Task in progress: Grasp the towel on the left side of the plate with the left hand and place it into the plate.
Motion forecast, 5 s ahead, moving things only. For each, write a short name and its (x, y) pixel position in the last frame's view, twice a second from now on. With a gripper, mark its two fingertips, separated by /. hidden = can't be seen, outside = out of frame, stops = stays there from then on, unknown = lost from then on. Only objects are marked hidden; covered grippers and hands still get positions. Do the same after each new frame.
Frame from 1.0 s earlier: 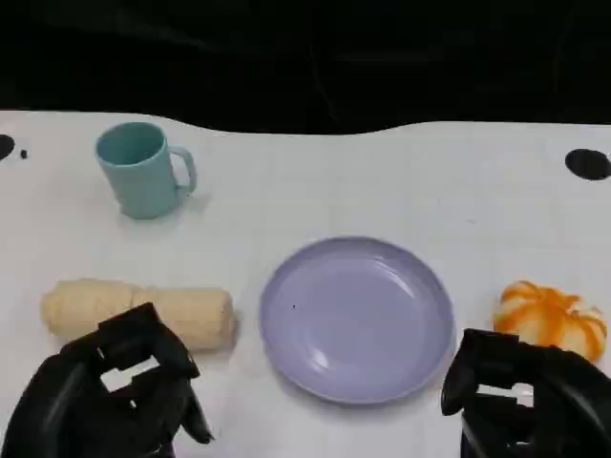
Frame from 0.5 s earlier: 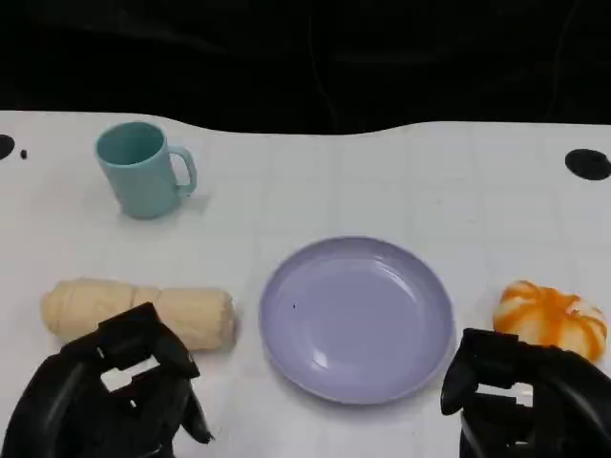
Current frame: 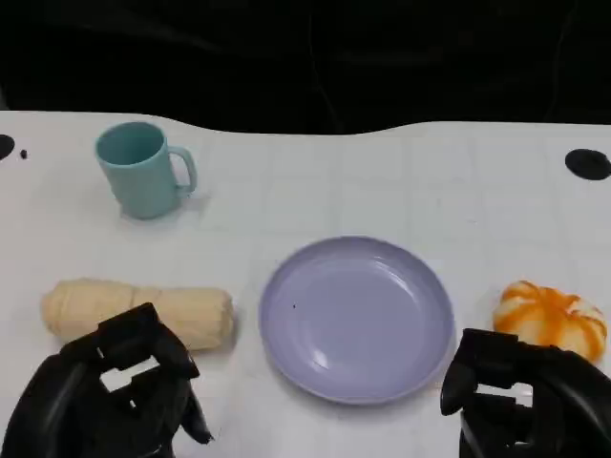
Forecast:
rolled beige towel: (138, 316) (138, 316) (138, 316) (138, 316) (138, 316) (138, 316) (138, 316) (123, 320) (122, 332) (173, 285) (246, 271)
left black three-fingered gripper: (184, 379)/(196, 374) (184, 379)/(196, 374) (183, 379)/(195, 374) (181, 375)/(189, 355) (193, 378)/(186, 279) (180, 368)/(185, 260) (161, 356)/(185, 255) (138, 361)/(168, 284) (135, 366)/(168, 302) (190, 319)/(206, 252) (263, 310)/(279, 238)

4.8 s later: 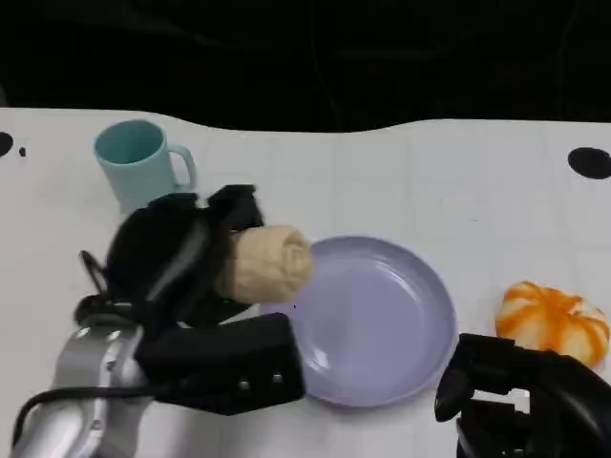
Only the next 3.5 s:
rolled beige towel: (221, 265) (285, 280) (320, 298) (348, 332) (353, 301) stops
left black three-fingered gripper: (238, 303)/(251, 231) (301, 320)/(320, 248) (332, 335)/(358, 267) (338, 353)/(379, 244) (334, 351)/(378, 235) (318, 348)/(348, 218) (283, 354)/(317, 271) (230, 363)/(260, 335)

